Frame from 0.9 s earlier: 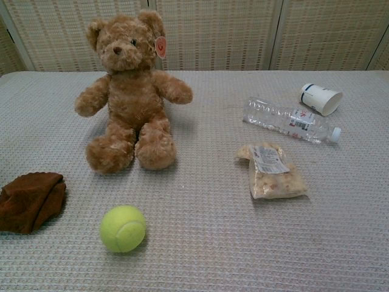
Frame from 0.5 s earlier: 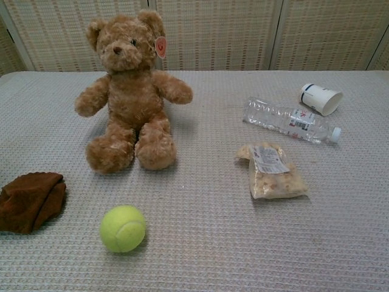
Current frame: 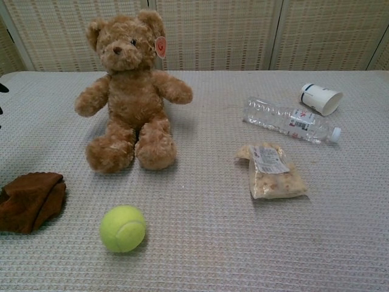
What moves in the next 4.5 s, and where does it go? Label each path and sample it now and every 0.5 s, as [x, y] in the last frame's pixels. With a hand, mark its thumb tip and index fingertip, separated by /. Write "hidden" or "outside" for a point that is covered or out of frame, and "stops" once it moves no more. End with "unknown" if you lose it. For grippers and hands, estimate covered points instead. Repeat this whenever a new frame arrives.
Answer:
left robot hand: [1, 127]/[9, 91] [49, 129]/[47, 86] [69, 130]/[66, 91] [94, 114]/[92, 86] [93, 109]/[89, 88] [88, 97]/[84, 80] [89, 108]/[86, 91] [91, 108]/[88, 90] [92, 110]/[89, 93] [67, 100]/[70, 50]

